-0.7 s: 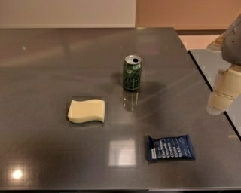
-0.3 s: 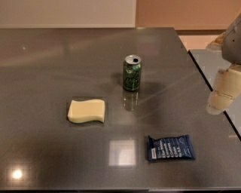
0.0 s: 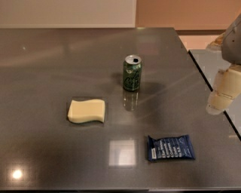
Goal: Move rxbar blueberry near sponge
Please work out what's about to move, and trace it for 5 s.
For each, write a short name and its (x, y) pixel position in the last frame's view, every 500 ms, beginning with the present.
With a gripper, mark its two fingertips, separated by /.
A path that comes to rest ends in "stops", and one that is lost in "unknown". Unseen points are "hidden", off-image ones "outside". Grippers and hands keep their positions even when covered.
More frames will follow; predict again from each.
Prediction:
blue RXBAR blueberry bar: (171, 148) (171, 148) (171, 148) (171, 148) (171, 148) (171, 149) (172, 149) (166, 142) (160, 134) (153, 127) (144, 121)
robot gripper: (207, 48)/(212, 112) (203, 58)/(209, 128) (188, 82)/(201, 156) (175, 106)/(191, 180) (170, 120)/(183, 181) (168, 129)/(176, 171) (166, 139)/(169, 160) (161, 132)/(164, 152) (155, 125)/(158, 143) (148, 118)/(151, 135) (140, 112)/(142, 128)

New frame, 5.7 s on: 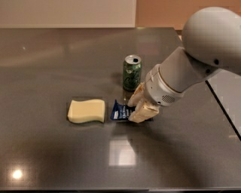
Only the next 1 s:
blue RXBAR blueberry bar: (132, 112) (128, 114) (128, 117)
robot gripper: (128, 104)/(130, 119) (123, 103)/(124, 120) (121, 100)/(121, 122)

